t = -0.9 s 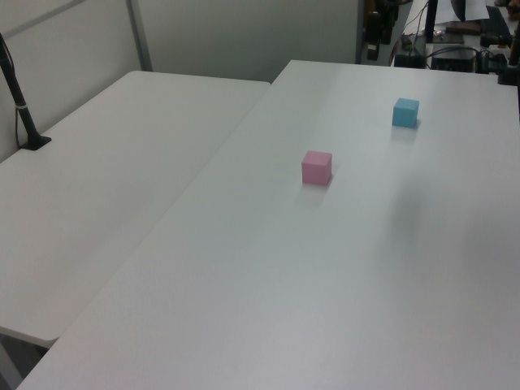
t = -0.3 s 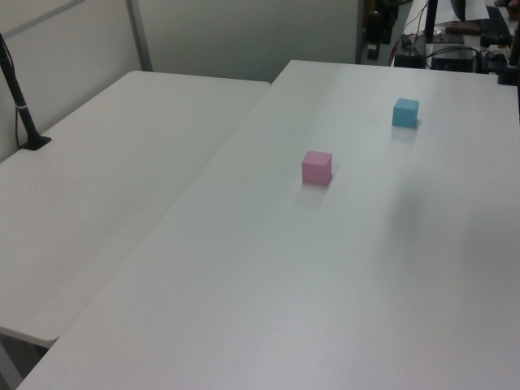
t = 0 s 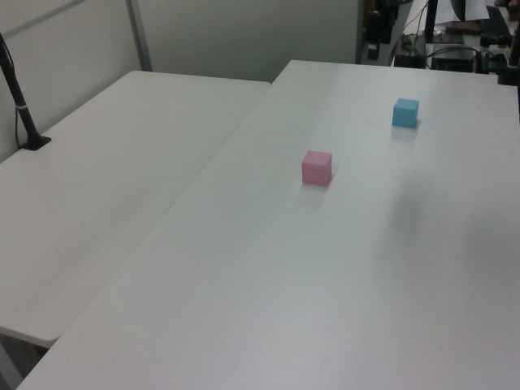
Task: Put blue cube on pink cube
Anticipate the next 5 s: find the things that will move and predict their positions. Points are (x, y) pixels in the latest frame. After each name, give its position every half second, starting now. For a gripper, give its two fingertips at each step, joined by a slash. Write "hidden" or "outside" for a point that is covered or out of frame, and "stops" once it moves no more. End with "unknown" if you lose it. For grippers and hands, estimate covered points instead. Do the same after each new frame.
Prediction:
gripper: (384, 45)/(372, 60) (385, 44)/(372, 59) (385, 43)/(374, 58) (387, 38)/(379, 56) (394, 39)/(387, 58) (420, 24)/(415, 40) (435, 46)/(428, 57) (417, 75)/(409, 87) (415, 89)/(406, 102) (413, 100)/(403, 113) (409, 103)/(403, 112)

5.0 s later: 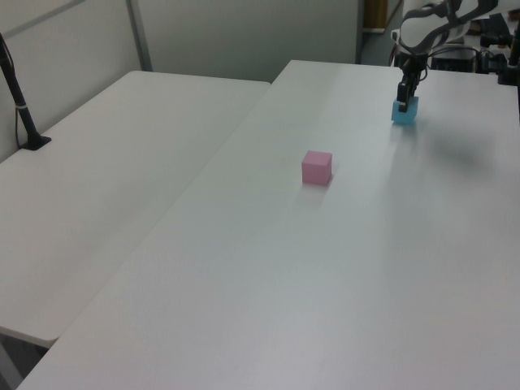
blue cube: (405, 110) (408, 76) (385, 71) (353, 92) (327, 128) (319, 142) stops
gripper: (409, 103)/(403, 112) (415, 67)/(409, 73) (395, 58)/(389, 64) (358, 83)/(350, 91) (330, 124)/(321, 134) (324, 135)/(316, 145) (325, 127)/(312, 144) (322, 115)/(307, 133) (337, 83)/(320, 100) (397, 21)/(376, 35) (409, 26)/(392, 41)

